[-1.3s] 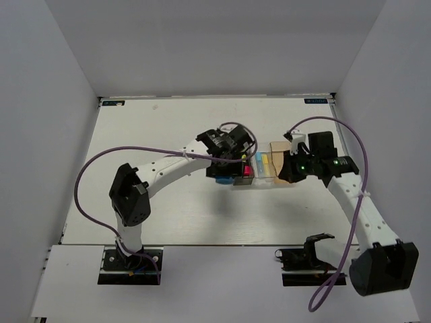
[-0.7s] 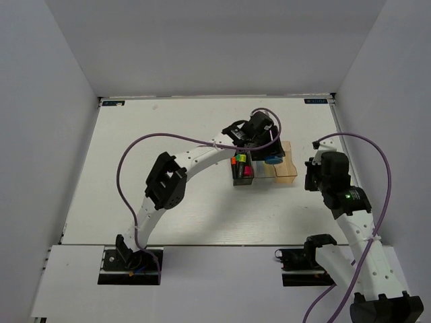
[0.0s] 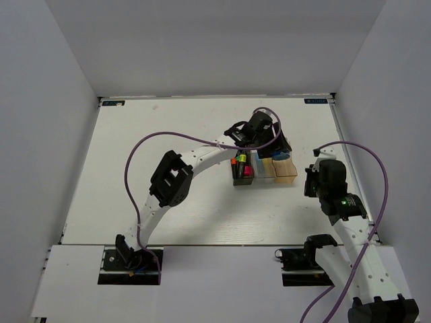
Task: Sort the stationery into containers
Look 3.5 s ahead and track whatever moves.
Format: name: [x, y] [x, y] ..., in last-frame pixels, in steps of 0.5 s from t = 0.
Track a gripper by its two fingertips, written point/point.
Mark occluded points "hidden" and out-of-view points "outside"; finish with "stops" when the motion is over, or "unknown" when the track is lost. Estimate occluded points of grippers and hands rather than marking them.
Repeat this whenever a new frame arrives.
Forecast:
blue round jar: [280, 153] [280, 157] [279, 160] [280, 162] stops
robot's left gripper: [277, 155]/[290, 150] [277, 159]/[290, 153] [276, 164]/[289, 158] [276, 165]/[290, 160] [276, 165]/[291, 158] [278, 163]/[291, 158] [278, 150]/[278, 150] [170, 183]/[192, 185]
robot's right gripper: [308, 183]/[308, 183] [310, 182]/[310, 182] [310, 182]/[310, 182] [310, 183]/[310, 183] [310, 183]/[310, 183] [311, 183]/[311, 183] [310, 182]/[310, 182] [284, 182]/[305, 179]

